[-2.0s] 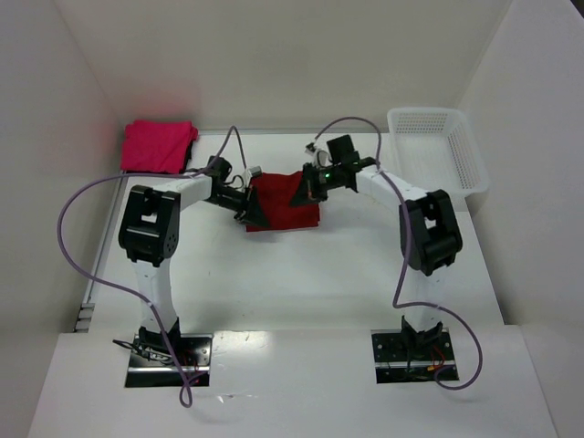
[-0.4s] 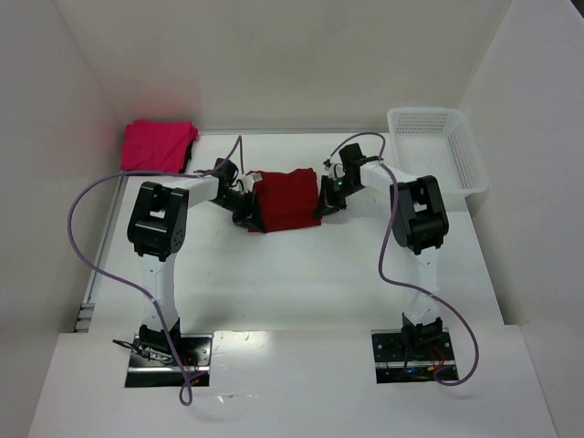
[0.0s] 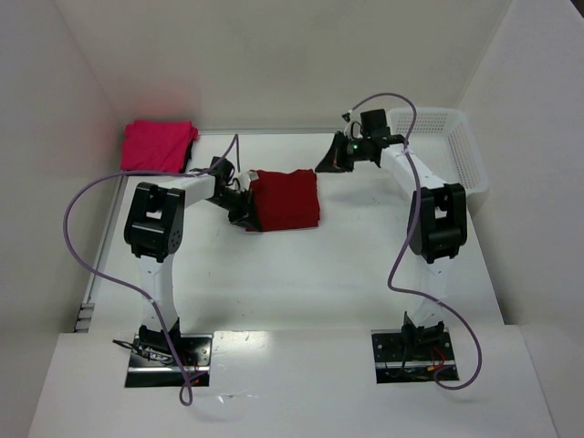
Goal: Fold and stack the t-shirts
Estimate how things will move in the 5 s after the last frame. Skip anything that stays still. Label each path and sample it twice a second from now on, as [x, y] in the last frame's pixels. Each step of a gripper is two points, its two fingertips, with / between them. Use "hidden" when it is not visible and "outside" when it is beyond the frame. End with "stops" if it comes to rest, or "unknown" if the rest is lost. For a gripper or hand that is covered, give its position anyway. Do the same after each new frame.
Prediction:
robot's left gripper: [261, 230]/[261, 230] [261, 230]/[261, 230] [261, 230]/[261, 230] [261, 230]/[261, 230] [242, 182]/[243, 182] [243, 180]/[245, 180] [246, 182]/[253, 180] [244, 178]/[250, 178] [211, 184]/[228, 178] [234, 204]/[249, 197] [238, 204]/[253, 197]
robot's right gripper: [315, 171]/[315, 171] [292, 180]/[292, 180] [309, 174]/[309, 174] [327, 165]/[327, 165] [296, 158]/[296, 158] [305, 177]/[305, 177] [312, 180]/[312, 180] [314, 181]/[314, 181] [308, 177]/[308, 177] [293, 188]/[293, 188] [303, 189]/[303, 189]

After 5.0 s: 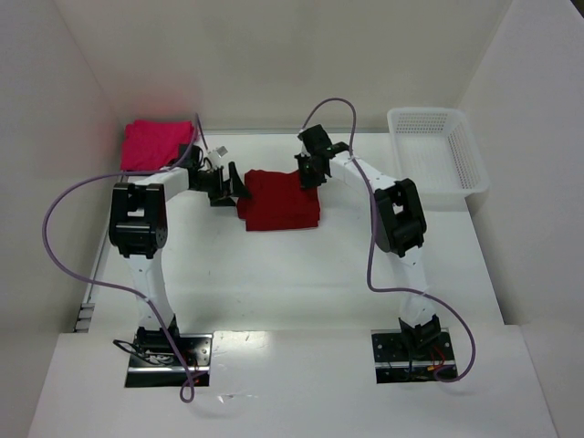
dark red folded t-shirt: [280, 201] [280, 201] [280, 201] [280, 201] [278, 199] [272, 197] [267, 201] [267, 206] [272, 210] stops
robot's left gripper: [237, 204]/[252, 197] [245, 203]/[260, 196] [251, 202]/[265, 195] [259, 203]/[267, 199] [256, 201]/[259, 199] [242, 186]/[257, 180] [211, 196]/[229, 181] [224, 223]/[240, 204] [229, 227]/[244, 209] [234, 233]/[250, 215] [247, 230]/[262, 213]
robot's right gripper: [302, 189]/[302, 189] [308, 196]/[308, 196] [303, 197]/[303, 197] [302, 196]/[302, 196] [300, 196]/[300, 196] [295, 199]/[295, 199] [294, 206]/[294, 206] [292, 227]/[292, 227] [282, 197]/[282, 197] [290, 206]/[290, 206] [291, 212]/[291, 212]

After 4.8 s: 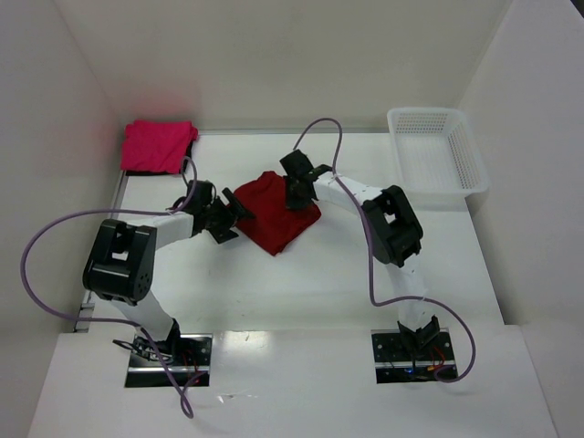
robot's left gripper: [238, 234]/[254, 217] [250, 227]/[264, 209] [249, 228]/[263, 210] [233, 232]/[250, 214] [244, 224]/[258, 207] [252, 221]/[265, 205] [237, 225]/[251, 206] [239, 223]/[243, 216] [240, 219]/[249, 207] [242, 217]/[242, 217] [231, 205]/[231, 205]

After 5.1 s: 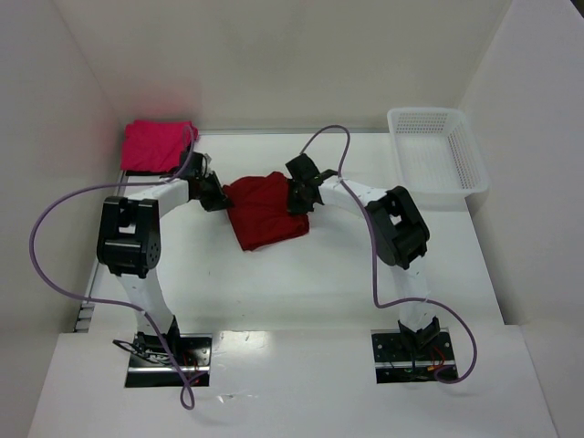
dark red folded t-shirt: [267, 210] [259, 210] [260, 209] [261, 209] [262, 209] [263, 209] [264, 208] [262, 208] [259, 203] [237, 185] [207, 164]
robot's left gripper: [231, 205]/[231, 205] [216, 214]/[236, 202] [225, 222]/[241, 207] [230, 221]/[243, 207] [231, 220]/[245, 205] [232, 220]/[246, 206] [234, 219]/[247, 205] [239, 216]/[241, 214] [236, 204]/[236, 204] [211, 172]/[211, 172] [178, 155]/[178, 155]
robot's right gripper: [291, 213]/[291, 213] [293, 212]/[293, 212] [301, 195]/[301, 195] [290, 195]/[292, 196] [281, 202]/[300, 204] [274, 200]/[290, 201] [273, 200]/[284, 201] [273, 204]/[279, 204] [270, 195]/[287, 198] [291, 174]/[310, 178] [300, 185]/[320, 189]

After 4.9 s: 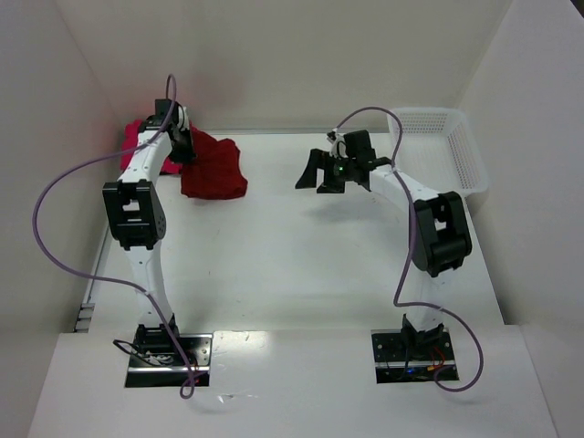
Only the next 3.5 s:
dark red folded t-shirt: [211, 166] [182, 150] [158, 142] [154, 148] stops
robot's left gripper: [191, 163]/[191, 163] [160, 138]/[160, 138] [127, 137]/[127, 137] [112, 143]/[124, 139] [103, 146]/[129, 135] [123, 117]/[155, 109] [124, 188]/[157, 177] [126, 210]/[159, 197]
robot's right gripper: [297, 186]/[316, 190] [302, 185]/[322, 189] [302, 184]/[322, 192] [303, 188]/[323, 197] [303, 187]/[323, 197] [328, 147]/[355, 155] [371, 152]/[399, 161] [365, 170]/[393, 178]

